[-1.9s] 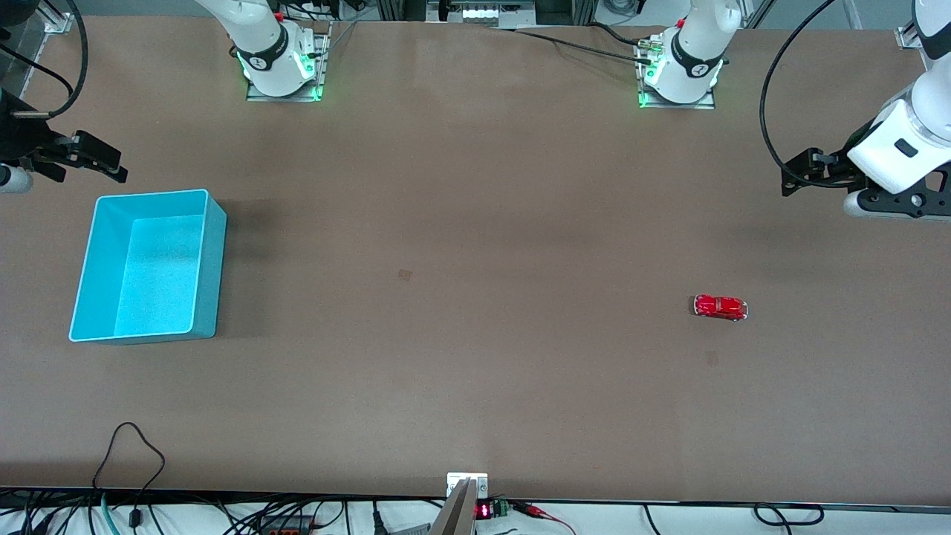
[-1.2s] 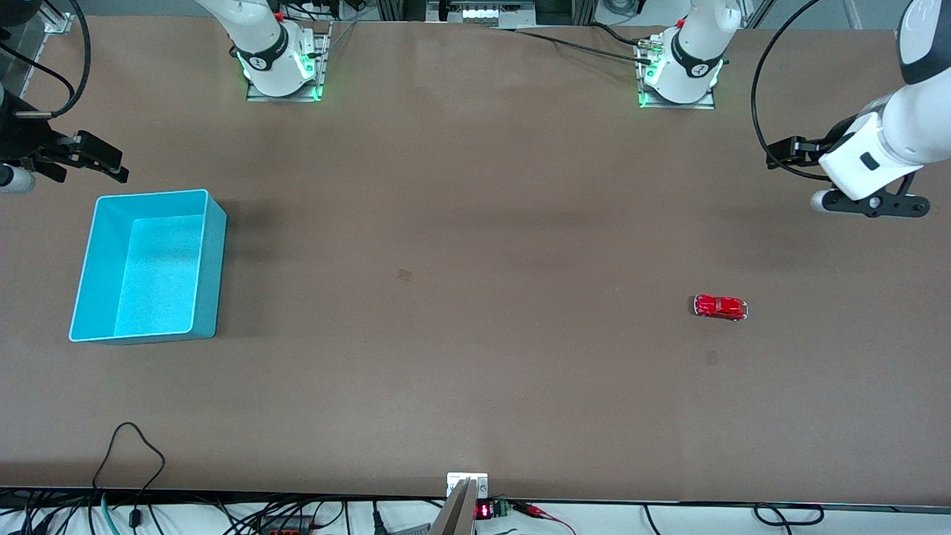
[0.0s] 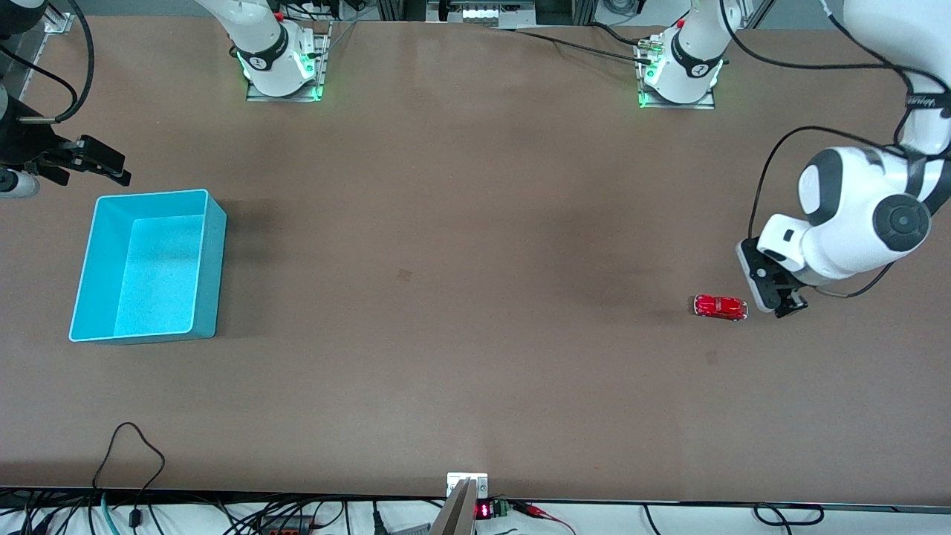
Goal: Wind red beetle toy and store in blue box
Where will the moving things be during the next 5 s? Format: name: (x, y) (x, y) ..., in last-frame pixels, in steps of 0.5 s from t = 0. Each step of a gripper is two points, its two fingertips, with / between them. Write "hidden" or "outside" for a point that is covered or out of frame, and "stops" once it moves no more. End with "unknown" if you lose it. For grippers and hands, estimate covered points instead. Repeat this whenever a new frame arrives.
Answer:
red beetle toy car: (721, 308) (721, 308) (721, 308) (719, 306) (747, 306) (786, 306) (756, 304) (609, 291) (443, 277) (324, 267) (253, 260)
robot's left gripper: (745, 264)/(762, 305) (732, 281)/(740, 320) (722, 283)/(729, 318) (718, 295)/(721, 312) (745, 295)/(749, 313) (784, 297)/(788, 314) (788, 294)/(795, 322) (810, 277)/(821, 318) (843, 233)/(866, 275) (848, 187)/(892, 216) (788, 182)/(843, 196)

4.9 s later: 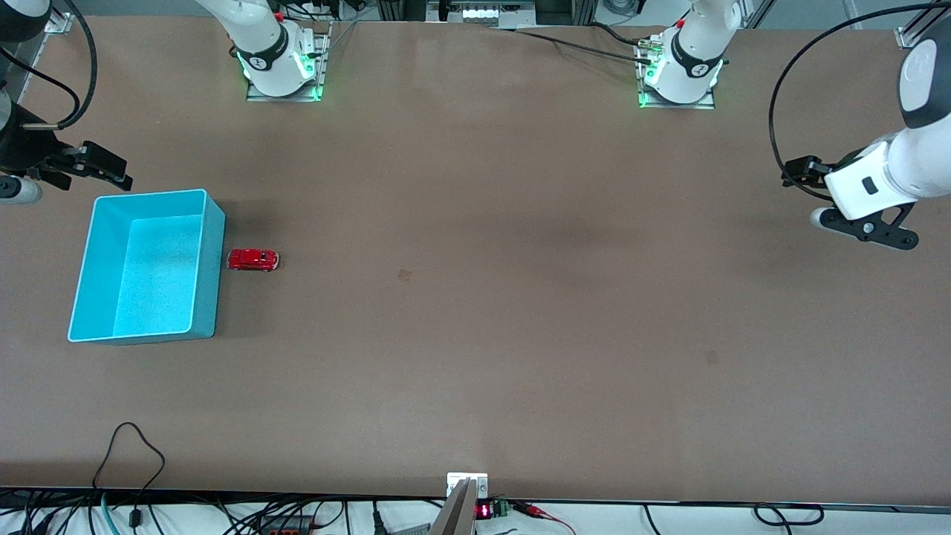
red beetle toy car: (253, 260) (253, 260) (253, 260) (253, 260) (253, 260) (253, 260) (253, 261) (254, 261) (255, 274) (247, 290) (206, 287)
robot's left gripper: (790, 181)/(842, 196) (803, 201)/(862, 209) (797, 217)/(855, 216) (796, 190)/(855, 189) (784, 186)/(843, 187) (784, 186)/(842, 186) (784, 186)/(842, 186) (783, 185)/(842, 185) (791, 190)/(851, 189) (788, 183)/(847, 183) (763, 173)/(823, 176)
robot's right gripper: (71, 185)/(127, 186) (78, 192)/(133, 193) (113, 228)/(165, 227) (164, 264)/(212, 254) (194, 283)/(230, 256) (232, 293)/(247, 255) (250, 280)/(255, 243) (254, 274)/(257, 246) (248, 283)/(252, 265) (245, 302)/(260, 287) (195, 295)/(214, 288)

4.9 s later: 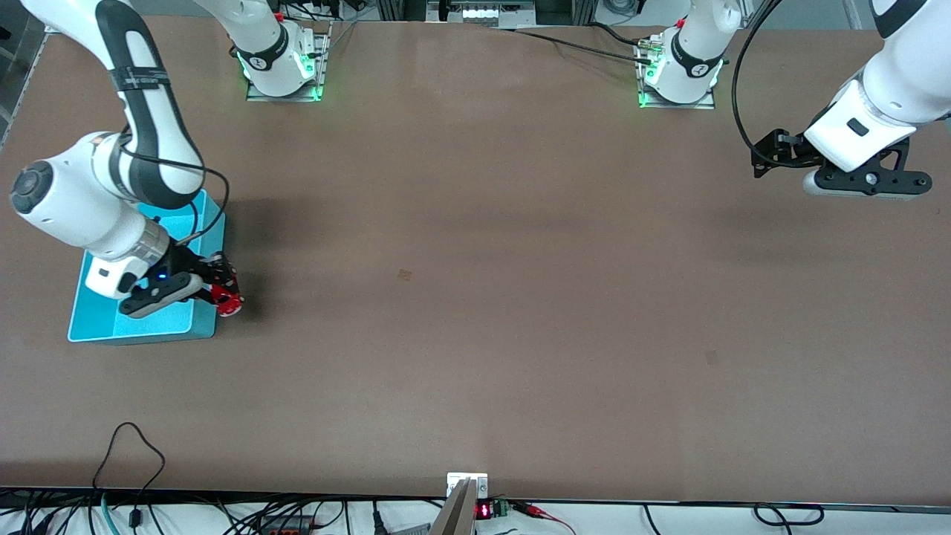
red beetle toy car: (221, 291) (168, 278) (162, 270) stops
robot's left gripper: (759, 172)/(818, 175) (775, 174)/(836, 176) (788, 180)/(849, 179) (786, 179)/(846, 179) (785, 179)/(846, 179) (784, 179)/(845, 179) (785, 179)/(845, 179) (785, 178)/(845, 180) (784, 178)/(845, 180) (781, 166)/(841, 168) (784, 163)/(845, 165)
robot's right gripper: (212, 299)/(230, 290) (156, 286)/(175, 282) (140, 275)/(158, 273) (143, 270)/(161, 269) (146, 272)/(164, 271) (128, 275)/(166, 273) (110, 272)/(151, 266) (87, 235)/(135, 233) (40, 210)/(98, 212) (55, 201)/(110, 206) (60, 171)/(114, 173)

